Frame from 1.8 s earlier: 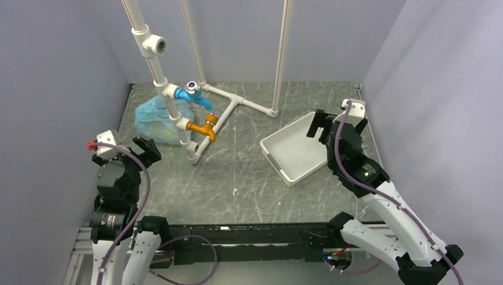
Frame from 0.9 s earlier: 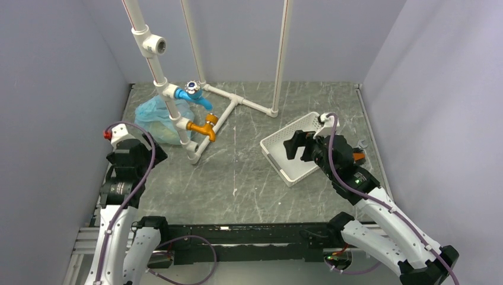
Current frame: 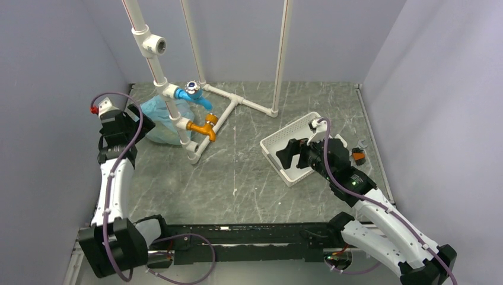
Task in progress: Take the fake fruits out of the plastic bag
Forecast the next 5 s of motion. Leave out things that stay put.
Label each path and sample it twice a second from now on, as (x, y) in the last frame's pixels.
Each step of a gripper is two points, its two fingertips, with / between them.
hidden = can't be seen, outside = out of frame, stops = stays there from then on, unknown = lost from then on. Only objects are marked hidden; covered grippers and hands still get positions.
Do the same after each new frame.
light blue plastic bag: (163, 120) (163, 120) (163, 120) (162, 122) (158, 133) (154, 158) (177, 183) (203, 192) (208, 189) stops
white pipe frame with blue and orange faucets: (198, 87) (198, 87) (198, 87) (198, 87) (198, 87) (198, 87) (207, 85) (220, 84) (225, 83) stops
robot's left gripper: (131, 134)/(149, 120) (126, 126)/(146, 115) (135, 132)/(152, 121) (144, 130)/(147, 128) (134, 138)/(134, 138) (153, 171)/(153, 171) (202, 184)/(202, 184) (237, 179)/(241, 179) (211, 188)/(232, 187) (196, 195)/(213, 195) (204, 198)/(209, 198)
robot's right gripper: (277, 152)/(298, 147) (277, 154)/(298, 147) (277, 156)/(297, 149) (277, 158)/(297, 151) (274, 160)/(294, 154) (269, 166)/(288, 161) (259, 177)/(278, 171) (260, 183)/(277, 175) (252, 191)/(267, 180) (232, 207)/(245, 192) (223, 203)/(235, 192)

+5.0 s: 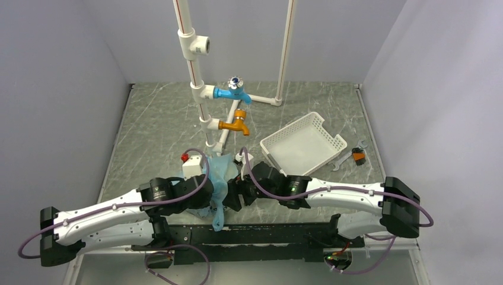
light blue plastic bag: (209, 188) (209, 189) (210, 189) (215, 186) (216, 185) (216, 185) (217, 186) (222, 186) stops
robot's left gripper: (205, 198)/(209, 197) (211, 199)/(211, 199) (208, 199)/(208, 199) (196, 200)/(196, 200) (189, 191)/(207, 189) (208, 178)/(228, 185) (202, 192)/(221, 201) (195, 194)/(198, 194) (212, 192)/(212, 192) (215, 195)/(215, 195) (206, 193)/(206, 193)
robot's right gripper: (223, 203)/(235, 192) (217, 197)/(226, 190) (228, 193)/(228, 192) (252, 181)/(252, 181) (250, 184)/(250, 184) (249, 184)/(249, 183) (249, 183)/(250, 183) (255, 180)/(256, 180) (244, 199)/(252, 185) (230, 187)/(243, 170) (247, 178)/(251, 175)

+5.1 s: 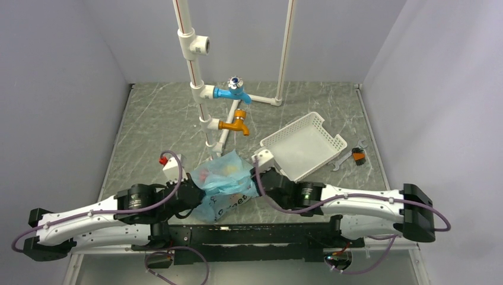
robot's left gripper: (203, 192)/(203, 192) (199, 193)/(199, 193) (206, 191)/(206, 191) (205, 191)/(205, 191) (200, 191)/(207, 190) (206, 171)/(229, 177) (222, 175)/(246, 184) (221, 176)/(243, 183) (228, 176)/(229, 176) (207, 171)/(207, 171) (204, 160)/(204, 160)
robot's right gripper: (252, 175)/(255, 173) (265, 177)/(268, 175) (253, 171)/(268, 152) (255, 173)/(271, 164) (274, 159)/(274, 158) (267, 165)/(268, 165) (267, 158)/(268, 158) (265, 161)/(265, 161) (262, 163)/(265, 161) (247, 176)/(266, 170) (238, 188)/(250, 185)

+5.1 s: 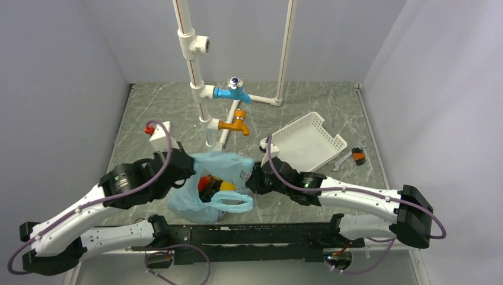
light blue plastic bag: (211, 187) (211, 188) (218, 191) (218, 191) (217, 192) (215, 192) (198, 189) (198, 195) (200, 200) stops
yellow fake lemon: (227, 188) (225, 187) (233, 187) (232, 188) (231, 188) (231, 188) hidden hidden (215, 192) (217, 193) hidden
robot's left gripper: (192, 159)/(192, 159) (173, 169)/(173, 169) (192, 171)/(192, 171) (196, 171)/(196, 171) (195, 172)/(195, 172) (194, 160)/(194, 160) (157, 153)/(157, 153) (166, 172)/(181, 168) (162, 185)/(184, 180) (173, 199)/(193, 196) (176, 198)/(196, 199)
robot's right gripper: (246, 183)/(249, 182) (244, 164)/(253, 159) (247, 182)/(261, 165) (234, 205)/(243, 181) (221, 212)/(225, 189) (220, 217)/(222, 210) (211, 211)/(212, 210) (212, 218)/(217, 201) (182, 254)/(186, 232) (190, 244)/(194, 220) (212, 205)/(219, 195)

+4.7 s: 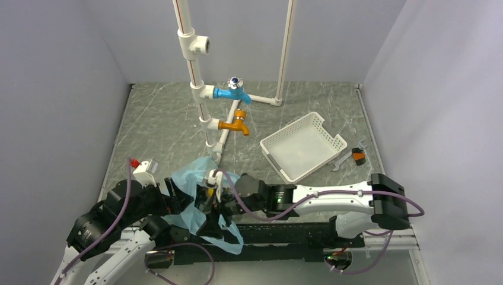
light blue plastic bag: (200, 200) (200, 201) (200, 202) (201, 201) (202, 200) (209, 193) (211, 192) (212, 193) (219, 195) (218, 197) (215, 201)
yellow fake lemon: (215, 192) hidden hidden (217, 191) (217, 191) (219, 182) (220, 180) stops
robot's left gripper: (173, 198)/(193, 198) (177, 197)/(198, 197) (187, 196)/(187, 196) stops
robot's right gripper: (197, 233)/(203, 211) (210, 211)/(217, 201) (210, 235)/(213, 229) (215, 209)/(226, 194) (218, 194)/(227, 187) (234, 165)/(253, 158) (217, 199)/(234, 182) (232, 195)/(241, 191) (257, 215)/(260, 214) (244, 199)/(255, 188) (217, 249)/(221, 240)

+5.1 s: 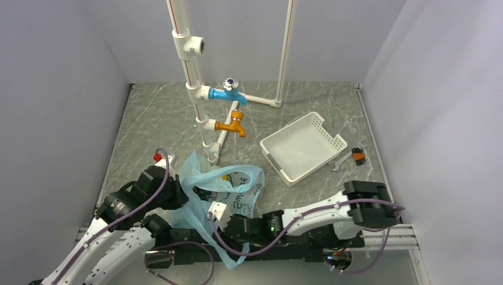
yellow fake lemon: (222, 180) (222, 182) hidden hidden hidden (222, 179) (231, 173) (268, 154) (290, 148) (294, 153) (284, 159)
robot's right gripper: (217, 244)/(222, 232) (216, 207)/(229, 193) (207, 192)/(225, 179) (210, 187)/(226, 175) (212, 184)/(222, 177) (221, 186)/(231, 177) (230, 186)/(238, 174) (264, 164)/(275, 158) (298, 147)/(310, 149) (291, 154)/(303, 157) (280, 156)/(299, 157)

